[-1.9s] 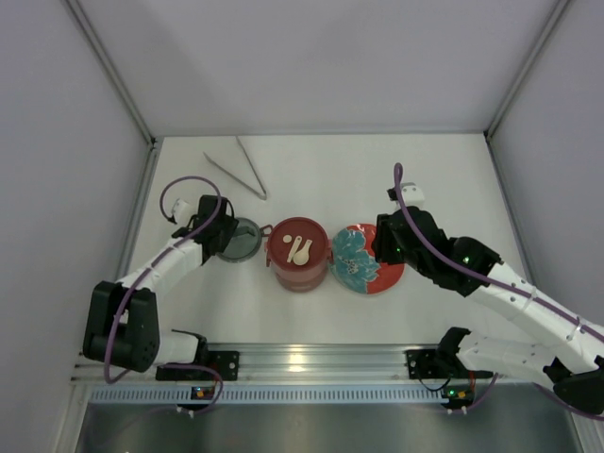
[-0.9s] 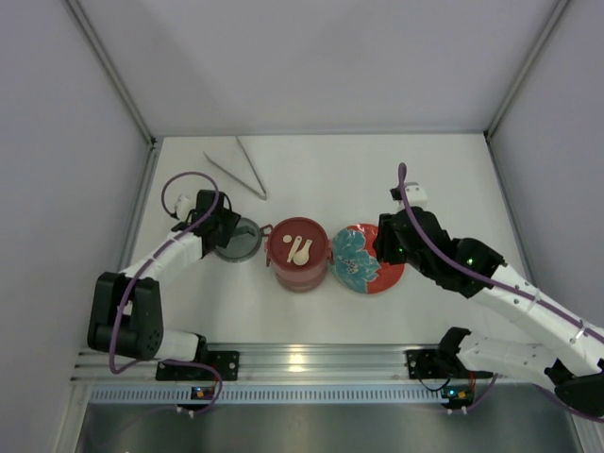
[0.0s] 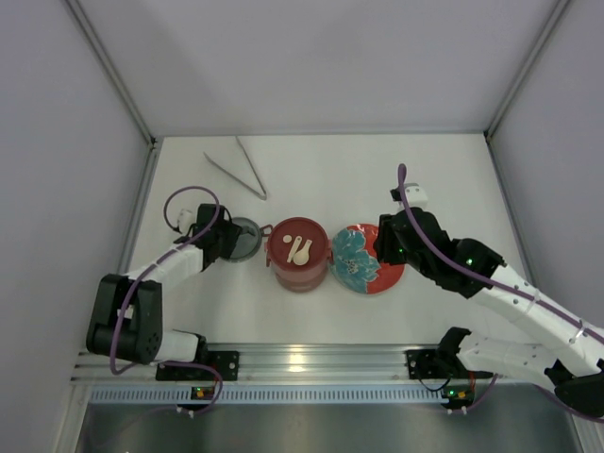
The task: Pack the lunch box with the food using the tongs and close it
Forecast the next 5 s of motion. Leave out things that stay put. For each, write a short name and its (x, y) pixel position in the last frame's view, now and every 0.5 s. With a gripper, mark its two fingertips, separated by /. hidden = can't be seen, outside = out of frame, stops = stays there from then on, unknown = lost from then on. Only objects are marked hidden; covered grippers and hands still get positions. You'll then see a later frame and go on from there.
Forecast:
grey transparent lid with red clasps: (239, 240) (238, 233) (234, 228) (228, 221) (223, 208) (226, 188) (264, 193) (288, 218) (294, 233) (296, 239) (297, 241)
robot's left gripper: (234, 244)/(240, 230) (238, 233)/(241, 223) (235, 225)/(237, 220) (233, 215)/(233, 215) (229, 201)/(229, 201) (222, 174)/(222, 174) (272, 180)/(272, 180) (301, 218)/(301, 218) (304, 229)/(304, 229) (304, 233)/(304, 233) (305, 236)/(306, 232)
robot's right gripper: (375, 244)/(386, 242) (376, 245)/(387, 244) (376, 245)/(387, 244) (376, 245)/(387, 244) (376, 245)/(387, 244) (374, 246)/(384, 245) (378, 245)/(387, 244) (384, 246)/(394, 245) (386, 250)/(395, 248) stops

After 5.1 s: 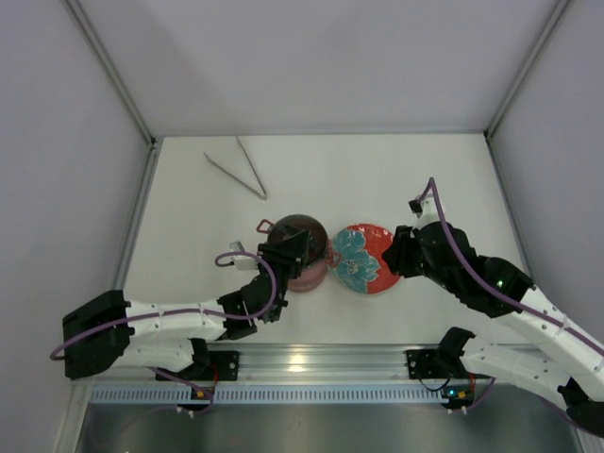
robot's left gripper: (306, 237)/(307, 231) (304, 239)/(307, 226) (298, 242)/(303, 226) (289, 238)/(299, 221) (273, 210)/(305, 202) (283, 202)/(312, 225) (280, 203)/(299, 235) (295, 218)/(307, 249) (297, 223)/(308, 253) stops

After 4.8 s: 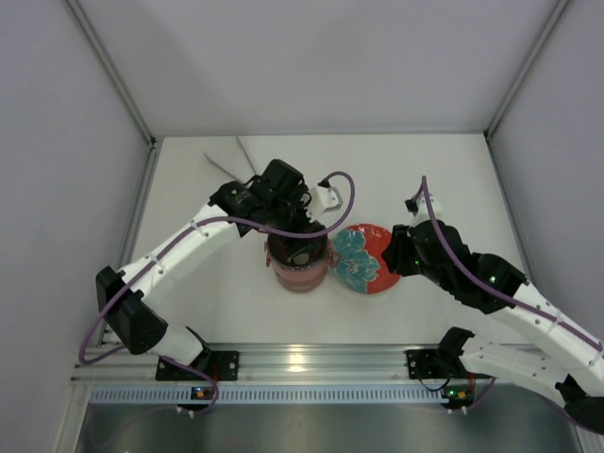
robot's left gripper: (297, 224)/(308, 250) (298, 226)/(308, 249) (300, 228)/(308, 248) (302, 230)/(310, 248) (302, 230)/(309, 246) (303, 231)/(310, 245) (304, 232)/(311, 246) stops

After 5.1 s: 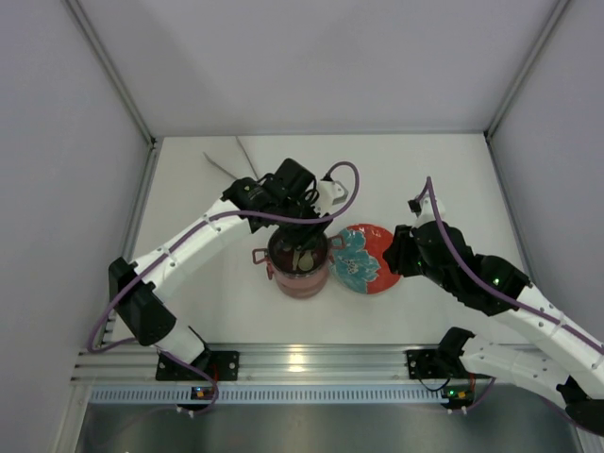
robot's left gripper: (307, 237)/(315, 248) (306, 238)/(318, 253) (303, 238)/(315, 251) (293, 238)/(307, 251) (291, 238)/(303, 249) (293, 240)/(302, 249) (291, 242)/(302, 253) (289, 240)/(303, 254) (281, 232)/(298, 249) (278, 237)/(295, 254) (279, 236)/(296, 254)
robot's right gripper: (385, 253)/(395, 252) (385, 254)/(395, 253) (385, 255)/(395, 254) (385, 255)/(395, 254) (385, 255)/(395, 254) (385, 255)/(394, 254) (385, 255)/(394, 254) (380, 256)/(389, 255) (378, 257)/(388, 256) (373, 255)/(382, 253) (371, 254)/(381, 253)

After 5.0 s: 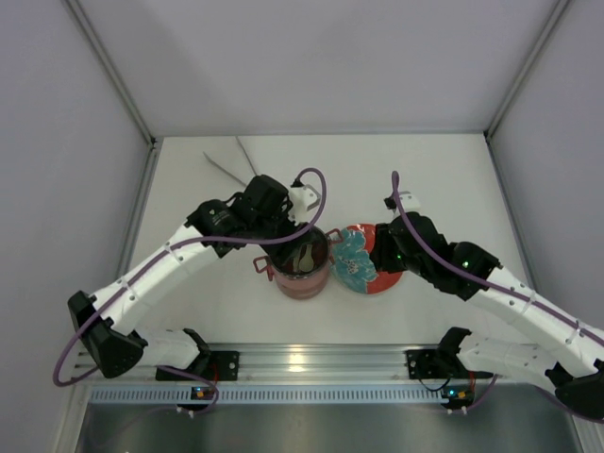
robot's left gripper: (280, 236)/(296, 254) (286, 235)/(299, 252) (289, 235)/(298, 250) (295, 238)/(300, 250) stops
robot's right gripper: (371, 254)/(381, 253) (372, 254)/(381, 253) (372, 254)/(381, 253) (372, 254)/(381, 253) (372, 254)/(381, 253) (365, 250)/(373, 249) (347, 226)/(355, 225) (336, 229)/(342, 228) (337, 242)/(343, 241) (342, 228)/(351, 227) (349, 216)/(359, 216)

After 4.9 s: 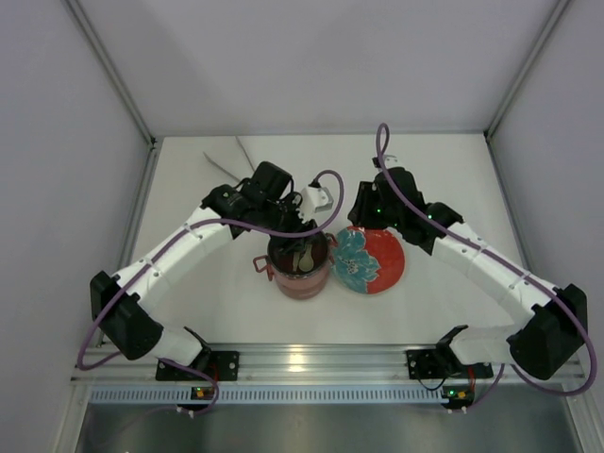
robot's left gripper: (297, 235)/(304, 249) (287, 223)/(297, 238) (287, 227)/(297, 242) (276, 233)/(288, 246) (277, 252)/(288, 264) (283, 263)/(292, 275) (285, 263)/(295, 274) (285, 262)/(295, 273) (285, 260)/(295, 271) stops
robot's right gripper: (350, 216)/(359, 216) (345, 215)/(358, 215) (344, 215)/(357, 215) (337, 213)/(349, 212) (320, 213)/(330, 212) (310, 213)/(318, 212) (301, 217)/(307, 217) (298, 226)/(304, 225) (300, 230)/(305, 230) stops

